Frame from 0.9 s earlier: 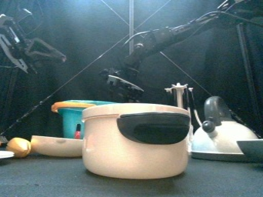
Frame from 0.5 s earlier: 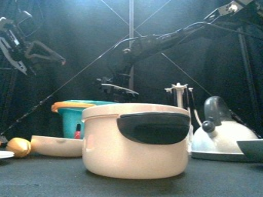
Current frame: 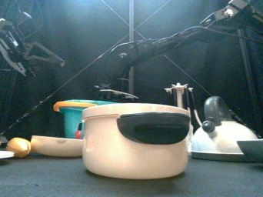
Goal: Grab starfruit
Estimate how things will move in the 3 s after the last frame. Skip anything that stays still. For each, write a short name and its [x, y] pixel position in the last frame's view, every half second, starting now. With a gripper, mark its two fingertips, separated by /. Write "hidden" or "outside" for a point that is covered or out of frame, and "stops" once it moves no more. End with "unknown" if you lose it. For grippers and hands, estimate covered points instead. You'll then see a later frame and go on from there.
teal bucket with orange handle: [90, 123] [94, 123] [98, 123] stops
right gripper: [106, 131]/[116, 128] [110, 137]/[119, 134] [113, 143]/[121, 140] [109, 135]/[117, 133] [106, 127]/[113, 126] [106, 112]/[114, 111] [107, 99]/[115, 98]

